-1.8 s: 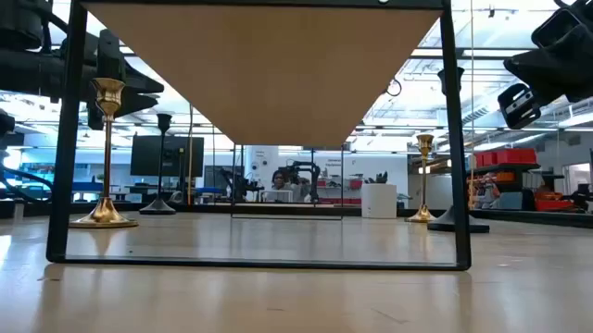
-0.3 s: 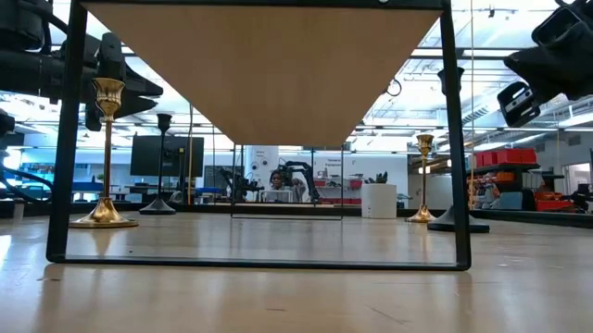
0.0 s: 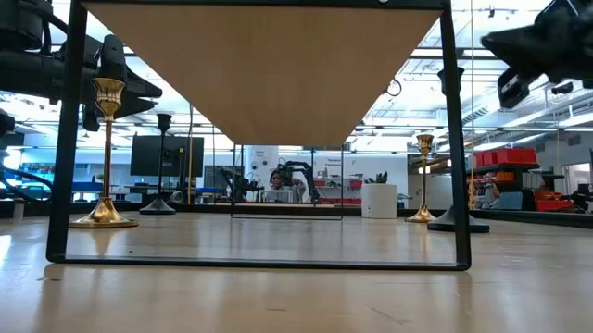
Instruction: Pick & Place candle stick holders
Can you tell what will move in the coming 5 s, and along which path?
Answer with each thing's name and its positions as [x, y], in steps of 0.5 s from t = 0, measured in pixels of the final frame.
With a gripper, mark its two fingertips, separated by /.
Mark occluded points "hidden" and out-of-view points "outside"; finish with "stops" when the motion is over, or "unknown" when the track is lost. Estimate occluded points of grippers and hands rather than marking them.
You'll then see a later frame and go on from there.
robot's right gripper: [475, 33]/[474, 35] [460, 61]/[460, 61] [463, 75]/[463, 75] [465, 57]/[465, 58] [468, 84]/[469, 85] [466, 110]/[479, 118] [447, 146]/[461, 153] [427, 147]/[439, 155] [405, 157]/[417, 162] [407, 170]/[408, 170] [407, 171]/[408, 171]

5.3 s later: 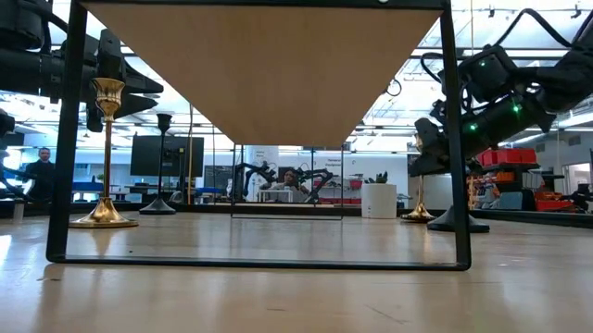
gold candlestick holder: [421, 179] [401, 115] hidden hidden hidden hidden hidden hidden hidden hidden hidden
robot's right gripper: [407, 168]/[407, 169] [385, 102]/[385, 102] [362, 22]/[362, 22] [295, 14]/[296, 15] [272, 43]/[273, 43] [269, 68]/[269, 68] [271, 83]/[272, 83] [271, 83]/[271, 83] [272, 85]/[274, 87] [278, 92]/[280, 94] [283, 81]/[286, 83]

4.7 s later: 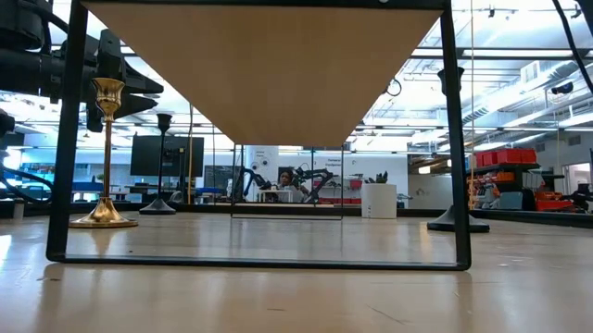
black candlestick holder: [160, 166] [160, 166] [160, 166] [160, 166] [160, 166] [160, 166] [160, 166] [160, 166] [161, 166] [174, 160] [193, 140]
robot's left gripper: [157, 104]/[163, 91] [158, 100]/[163, 87] [158, 98]/[163, 85] [150, 103]/[159, 91] [137, 115]/[149, 110] [145, 126]/[162, 121] [155, 138]/[172, 133] [162, 144]/[179, 139] [165, 143]/[176, 140] [175, 141]/[176, 141] [201, 117]/[202, 117]
robot's right gripper: [278, 92]/[280, 93] [287, 82]/[290, 84] [288, 83]/[290, 84] [311, 87]/[313, 88] [318, 63]/[320, 65] stops

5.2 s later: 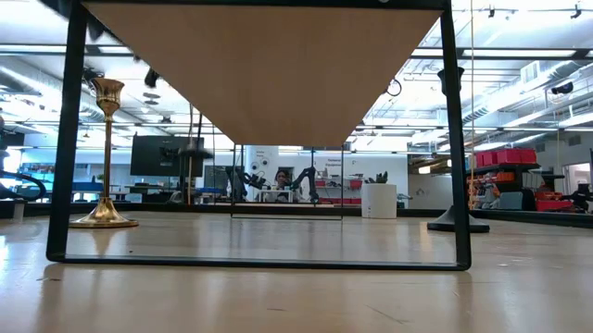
robot's left gripper: [209, 87]/[210, 86] outside outside outside outside outside outside outside outside outside outside
robot's right gripper: [323, 66]/[325, 67] [325, 69]/[327, 70] [331, 76]/[333, 76] [342, 85]/[343, 86] [358, 87]/[360, 87] [366, 71]/[367, 72] stops

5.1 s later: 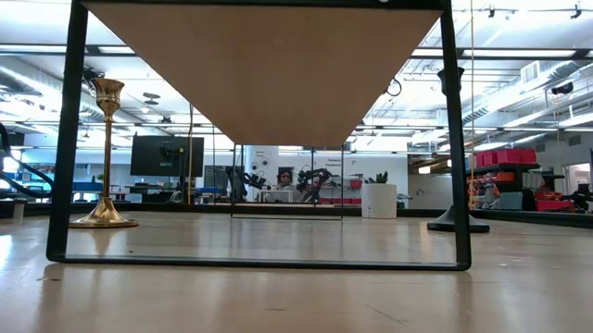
robot's left gripper: outside outside outside outside outside outside [49, 61]/[40, 47] [82, 105]/[77, 94] [109, 121]/[108, 112] [116, 128]/[117, 118] [115, 127]/[115, 124]
robot's right gripper: [366, 71]/[368, 72] [367, 72]/[369, 72] [366, 71]/[367, 72] [366, 71]/[367, 72] [364, 70]/[366, 71] [360, 65]/[362, 67] [349, 54]/[352, 56] [348, 54]/[351, 56] [348, 53]/[350, 55] [346, 50]/[348, 52] [345, 48]/[347, 51]

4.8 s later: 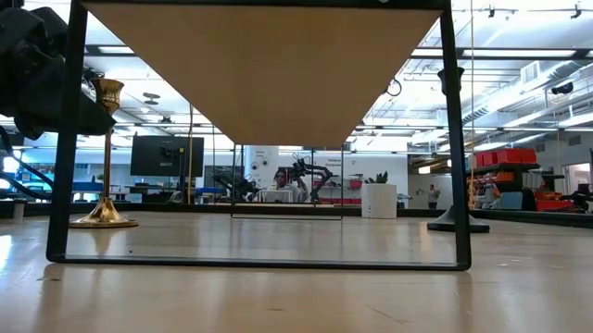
gold candlestick holder: [107, 154] [119, 155] [117, 155] [117, 155] [117, 156] [117, 156] [134, 97] [168, 39] hidden hidden hidden
robot's left gripper: [115, 129]/[115, 122] [118, 123]/[118, 123] [103, 147]/[103, 142] [131, 137]/[136, 123] [142, 138]/[146, 129] [144, 134]/[144, 133] [159, 81]/[160, 79] [187, 24]/[188, 23] [231, 37]/[232, 35] [260, 69]/[261, 68] [262, 69]/[263, 68]

